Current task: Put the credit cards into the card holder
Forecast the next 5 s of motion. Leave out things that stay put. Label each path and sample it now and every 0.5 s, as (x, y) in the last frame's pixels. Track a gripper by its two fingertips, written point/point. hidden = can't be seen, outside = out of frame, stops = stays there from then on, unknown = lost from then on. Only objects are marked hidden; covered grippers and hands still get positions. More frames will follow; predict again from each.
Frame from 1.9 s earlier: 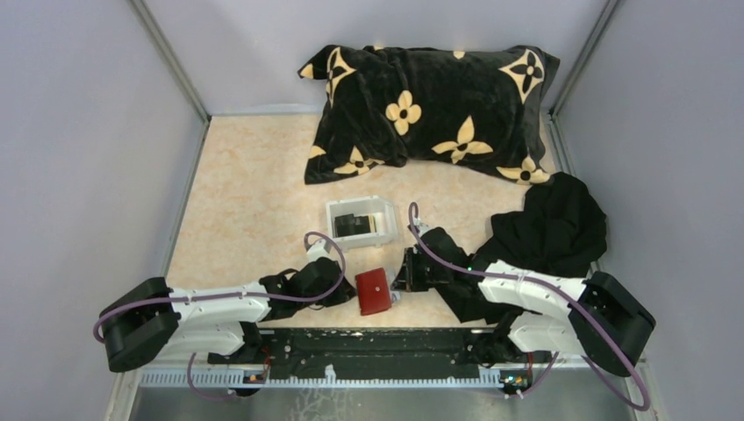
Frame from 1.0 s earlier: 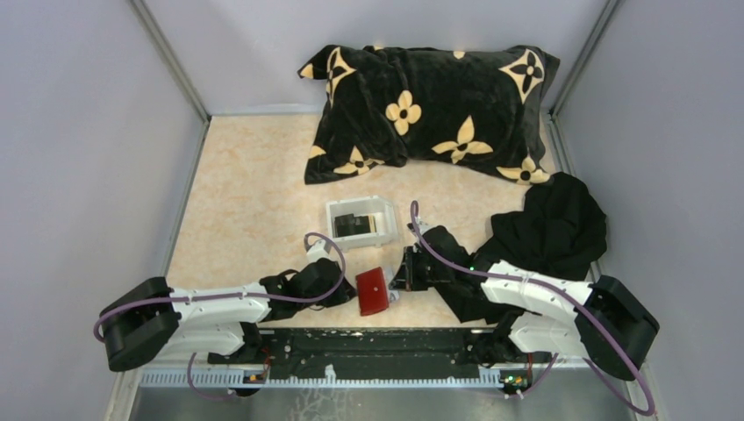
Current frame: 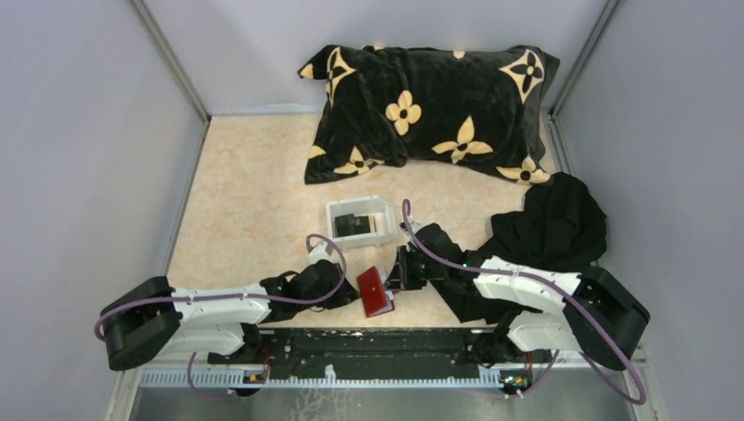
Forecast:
red card holder: (375, 291) (378, 292) (381, 293) (378, 296) (362, 305) (359, 307) (360, 306) (362, 305) stops
silver credit card: (386, 283) (383, 284) (379, 285) (374, 289) (367, 298) (365, 300) (366, 299) (369, 298) (377, 293) stops
robot's left gripper: (357, 296)/(359, 295) (367, 294)/(368, 294) (370, 294)/(372, 294) (361, 298)/(367, 297) (328, 297)/(336, 295) (329, 299)/(336, 298) (339, 307)/(346, 305) (345, 312)/(351, 311) stops
robot's right gripper: (383, 286)/(384, 286) (375, 288)/(375, 288) (376, 288)/(376, 288) (369, 291)/(369, 291) (361, 297)/(361, 297) (361, 298)/(361, 298) (361, 299)/(361, 299) (363, 297)/(363, 297) (374, 285)/(374, 285) stops

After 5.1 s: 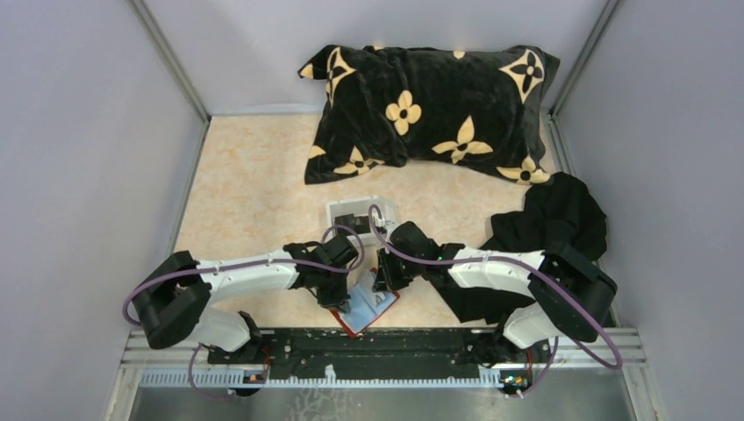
silver credit card: (377, 291) (378, 295) (378, 295) (378, 295) (377, 296) (377, 298) (376, 299) (374, 302) (372, 304) stops
robot's left gripper: (346, 309)/(346, 309) (347, 311)/(347, 311) (347, 311)/(347, 311) (347, 311)/(347, 311) (347, 311)/(347, 311) (347, 311)/(347, 311) (347, 311)/(347, 311) (347, 311)/(347, 311) (347, 311)/(347, 311) (346, 307)/(356, 305) (330, 303)/(343, 300)
robot's right gripper: (374, 288)/(374, 288) (375, 293)/(375, 293) (375, 294)/(376, 294) (376, 292)/(376, 292) (374, 295)/(374, 295) (375, 293)/(375, 293) (375, 292)/(376, 292) (374, 295)/(374, 295) (373, 302)/(373, 302) (370, 304)/(370, 304) (366, 303)/(367, 303)

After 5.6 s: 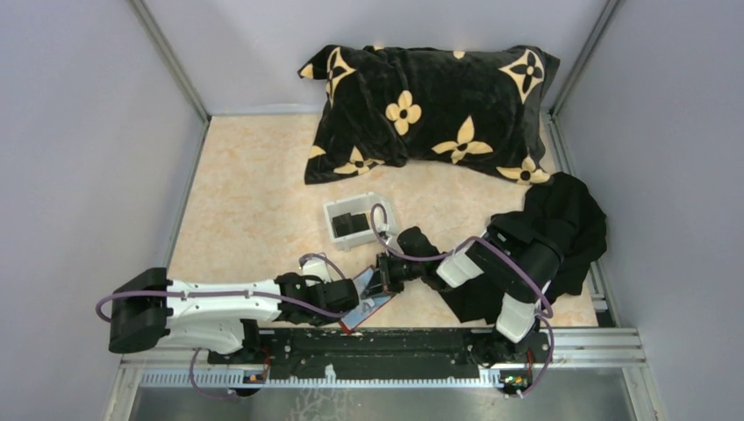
red card holder: (363, 299) (352, 282) (360, 262) (363, 252) (365, 250) (367, 246) (371, 242) (379, 239) (391, 241) stops
white plastic tray: (359, 220) (355, 218) (355, 208) (355, 203) stops
silver credit card: (363, 306) (355, 285) (362, 266) (364, 257) (363, 255) (363, 252) (366, 248) (371, 246) stops
stack of dark credit cards: (351, 223) (349, 222) (350, 213) (350, 209) stops
robot's left gripper: (335, 316)/(338, 315) (328, 312)/(330, 311) (323, 288)/(327, 286) (328, 263)/(333, 262) (332, 255)/(335, 254) (335, 255)/(336, 254) (342, 254)/(343, 254) (346, 254)/(346, 254) (346, 255)/(346, 255) (347, 257)/(347, 257) (352, 256)/(352, 256)
robot's right gripper: (363, 295)/(363, 295) (355, 279)/(355, 279) (361, 258)/(361, 258) (363, 250)/(363, 250) (357, 248)/(361, 249) (361, 245)/(370, 245) (357, 244)/(372, 240) (361, 242)/(380, 236) (376, 243)/(394, 238) (382, 240)/(392, 236) (378, 246)/(387, 242)

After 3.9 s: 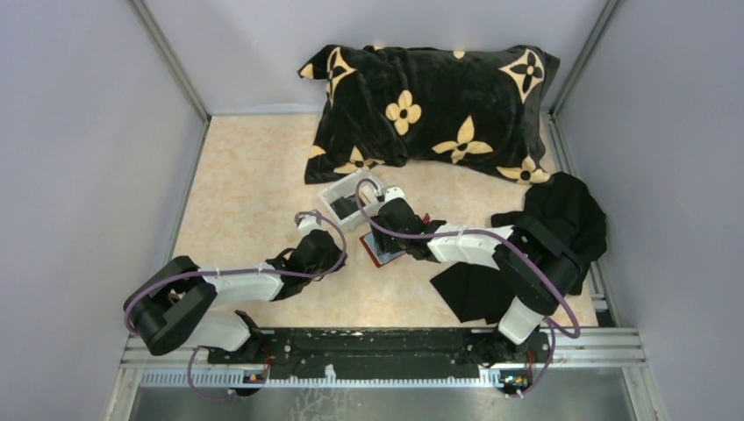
robot's left gripper: (346, 255)/(346, 255) (347, 257)/(347, 257) (351, 256)/(351, 256) (358, 253)/(358, 253) (359, 253)/(359, 253) (359, 253)/(359, 253) (331, 255)/(341, 251) (316, 223)/(334, 214) (320, 213)/(335, 205) (332, 203)/(333, 203) (322, 214)/(324, 213)
robot's right gripper: (376, 244)/(393, 238) (381, 240)/(393, 236) (379, 244)/(387, 241) (376, 243)/(386, 240) (376, 235)/(386, 233) (374, 238)/(383, 236) (365, 211)/(379, 207) (357, 197)/(372, 192) (358, 194)/(373, 189) (358, 195)/(373, 190) (356, 207)/(370, 203)

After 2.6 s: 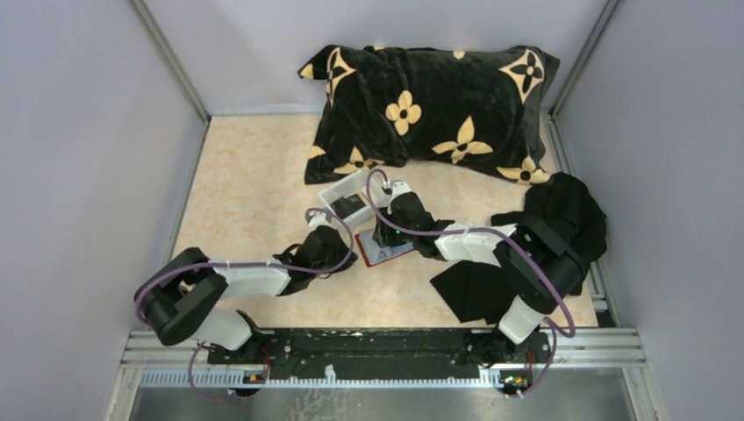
white plastic tray: (353, 199) (352, 200) (351, 201) (350, 202) (349, 203) (348, 204) (347, 206) (346, 207) stops
robot's left gripper: (356, 255)/(356, 255) (326, 251)/(340, 246) (313, 220)/(331, 210) (324, 210)/(334, 205) (332, 204)/(333, 203) (321, 215)/(322, 215) (319, 206)/(321, 206) (320, 204)/(322, 204) (319, 206)/(321, 206) (316, 209)/(318, 209) (320, 212)/(321, 212)
robot's right gripper: (374, 236)/(383, 233) (361, 202)/(376, 198) (359, 197)/(374, 192) (359, 194)/(373, 189) (358, 197)/(373, 193) (355, 207)/(369, 203) (349, 212)/(362, 208) (343, 215)/(355, 213) (336, 213)/(349, 211) (330, 216)/(342, 214) (324, 226)/(332, 223)

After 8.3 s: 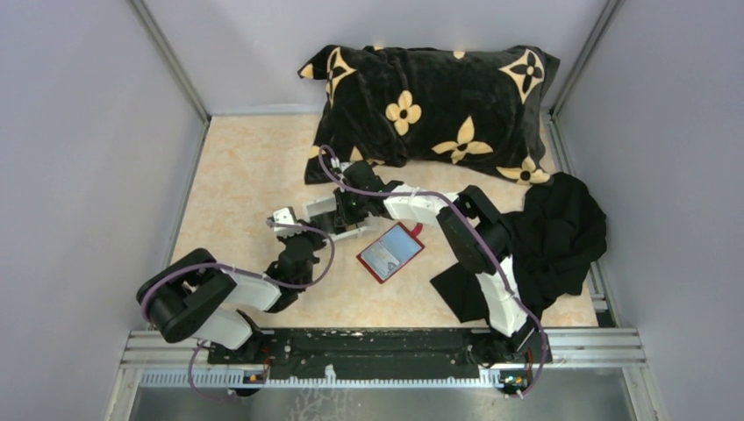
white plastic tray: (339, 216) (346, 219) (345, 218) (341, 215) (342, 213) (343, 213) (351, 215) (363, 217) (371, 219) stops
stack of dark credit cards: (331, 221) (337, 224) (336, 224) (333, 222) (335, 217) (336, 218) (343, 219) (354, 221) (362, 222) stops
robot's left gripper: (313, 219)/(315, 219) (319, 220)/(320, 220) (318, 220)/(319, 220) (315, 219)/(317, 218) (317, 214)/(319, 213) (319, 213)/(320, 212) (323, 214)/(325, 214) (335, 215)/(336, 215) (341, 215)/(343, 215) stops
robot's right gripper: (337, 224)/(337, 224) (344, 228)/(347, 227) (340, 223)/(350, 221) (330, 223)/(345, 220) (321, 227)/(338, 220) (336, 226)/(338, 225) (345, 223)/(345, 223) (359, 221)/(359, 221) (372, 212)/(372, 212) (373, 207)/(381, 205) (362, 222)/(382, 218)

